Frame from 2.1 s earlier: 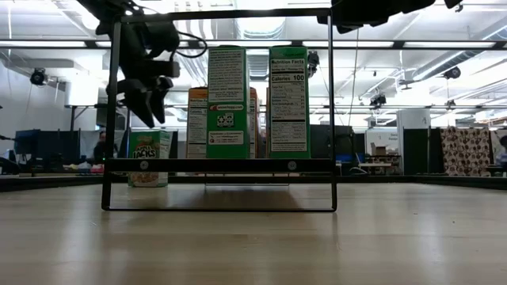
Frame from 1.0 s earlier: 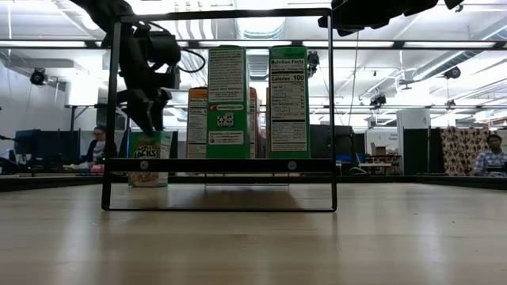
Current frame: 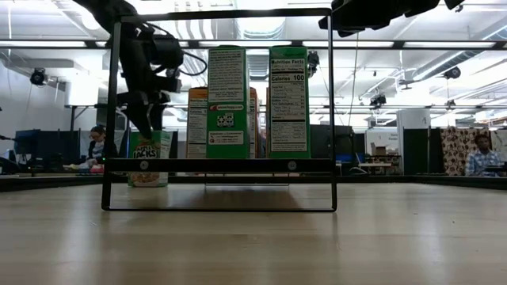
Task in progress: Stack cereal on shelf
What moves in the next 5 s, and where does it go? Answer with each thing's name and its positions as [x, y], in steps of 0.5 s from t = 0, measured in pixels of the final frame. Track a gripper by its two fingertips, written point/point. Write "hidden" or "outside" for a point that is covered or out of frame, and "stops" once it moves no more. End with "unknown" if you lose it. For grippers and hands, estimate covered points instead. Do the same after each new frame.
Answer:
green Apple Jacks cereal box: [150, 159] [150, 159] [149, 159] [147, 155] [143, 135] [139, 96] [131, 83] [146, 87] [160, 91] [167, 102] [173, 116]
robot's left gripper: [158, 134]/[148, 138] [156, 139]/[148, 142] [156, 139]/[148, 141] [154, 137]/[146, 140] [151, 117]/[142, 119] [144, 76]/[135, 74] [140, 59]/[127, 54] [156, 59]/[140, 54] [170, 65]/[153, 61] [176, 70]/[157, 66] [184, 67]/[164, 63]

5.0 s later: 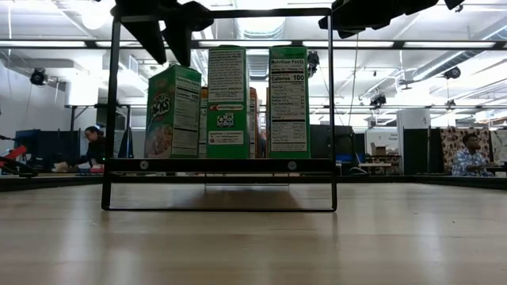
robot's left gripper: [184, 67]/[164, 63] [169, 50]/[151, 45] [165, 41]/[163, 41] [161, 82]/[161, 82] [167, 85]/[167, 85] [168, 84]/[168, 84] [170, 84]/[170, 84] [174, 82]/[174, 82] [171, 92]/[171, 92] [175, 92]/[175, 92] [181, 76]/[181, 76]

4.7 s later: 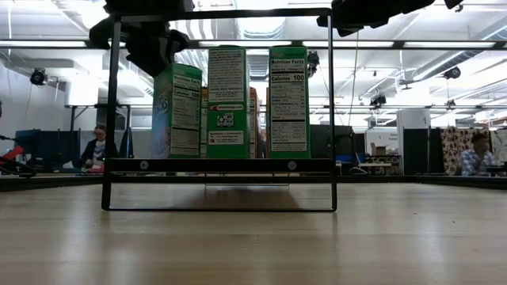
robot's left gripper: [176, 91]/[176, 91] [185, 63]/[185, 63] [198, 53]/[198, 53] [204, 60]/[204, 60] [201, 66]/[201, 66] [202, 73]/[202, 73] [203, 68]/[203, 68] [190, 61]/[190, 61] [177, 78]/[177, 78] [175, 88]/[175, 88] [181, 85]/[181, 85]

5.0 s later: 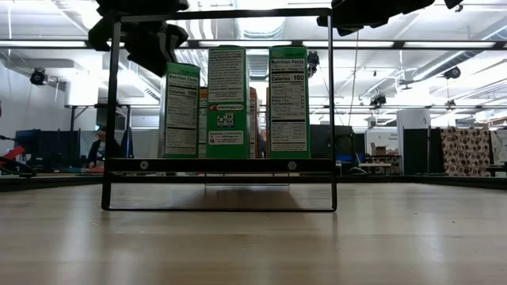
green Apple Jacks cereal box: [179, 115] [178, 113] [176, 112] [174, 111] [174, 111] [174, 111] [173, 110] [171, 109] stops
robot's left gripper: [181, 85]/[181, 85] [185, 81]/[185, 81] [188, 75]/[188, 75] [189, 72]/[189, 72] [192, 76]/[192, 76] [194, 80]/[194, 80] [194, 78]/[194, 78] [194, 76]/[194, 76] stops

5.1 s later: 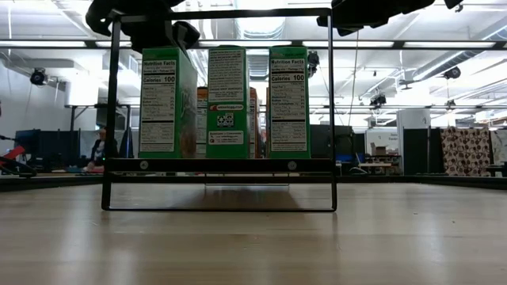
robot's left gripper: [191, 75]/[191, 75] [190, 72]/[190, 72] [177, 43]/[177, 43] [158, 36]/[158, 36] [142, 31]/[142, 31] [128, 37]/[128, 37] [121, 39]/[121, 39] [122, 53]/[122, 53] [124, 72]/[124, 72] stops
robot's right gripper: [320, 18]/[320, 18] [320, 18]/[320, 18] [319, 18]/[319, 18] [334, 23]/[334, 23] [370, 20]/[370, 20] [388, 30]/[388, 30] [399, 36]/[399, 36] [399, 45]/[399, 45] [396, 75]/[396, 75] [396, 82]/[396, 82] [396, 83]/[396, 83]

